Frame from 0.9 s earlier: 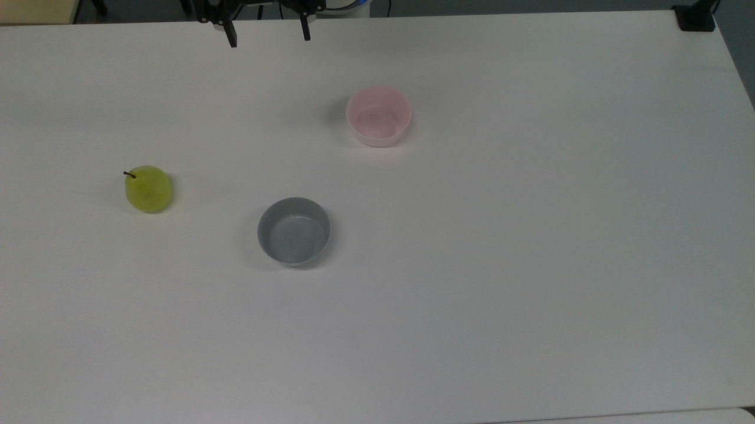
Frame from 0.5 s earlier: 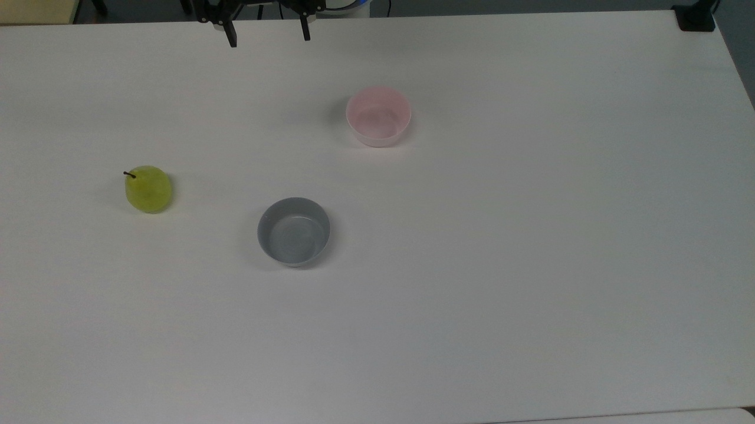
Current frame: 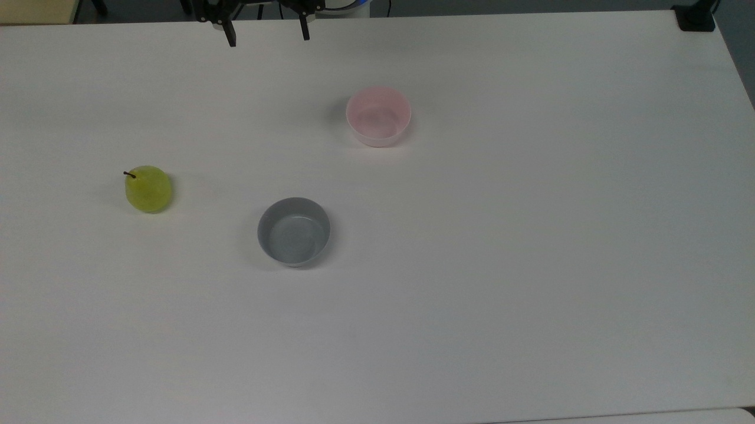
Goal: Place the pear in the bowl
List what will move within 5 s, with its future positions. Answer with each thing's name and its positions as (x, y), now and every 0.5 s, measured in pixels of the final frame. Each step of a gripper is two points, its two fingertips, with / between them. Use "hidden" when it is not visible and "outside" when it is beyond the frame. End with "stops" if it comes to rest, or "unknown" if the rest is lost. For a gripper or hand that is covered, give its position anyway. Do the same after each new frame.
green pear: (149, 190) (149, 190) (149, 190) (149, 190) (149, 190) (149, 190) (149, 190) (146, 192) (148, 162) (163, 117) (189, 58)
black two-finger gripper: (232, 46)/(307, 39) (203, 45)/(276, 31) (154, 49)/(227, 32) (83, 74)/(156, 60) (86, 132)/(152, 118) (103, 170)/(164, 157) (114, 193)/(170, 181) (121, 197)/(167, 187) (124, 168)/(171, 158) (138, 125)/(188, 115) (162, 64)/(216, 55)

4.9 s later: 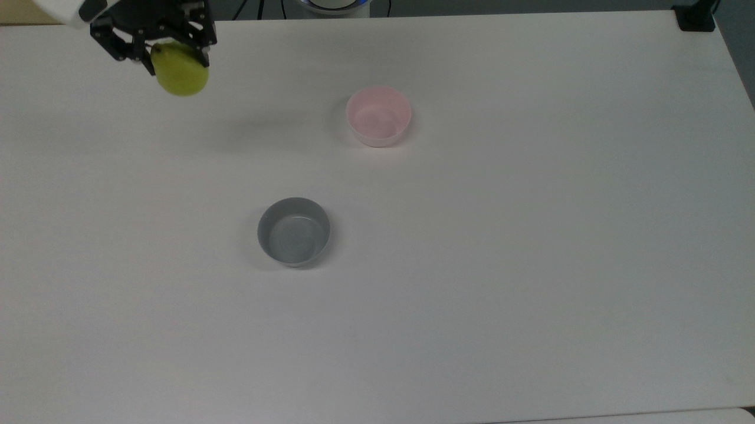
green pear: (179, 68) (234, 12) (313, 21) (354, 53) (374, 89) (381, 111) (378, 117) (374, 115) stops
black two-finger gripper: (153, 74)/(206, 66) (204, 18)/(262, 6) (286, 26)/(340, 14) (330, 59)/(377, 47) (353, 96)/(394, 84) (362, 117)/(401, 104) (359, 124)/(397, 111) (353, 120)/(399, 106) (335, 100)/(392, 84) (285, 55)/(351, 43) (213, 32)/(288, 28)

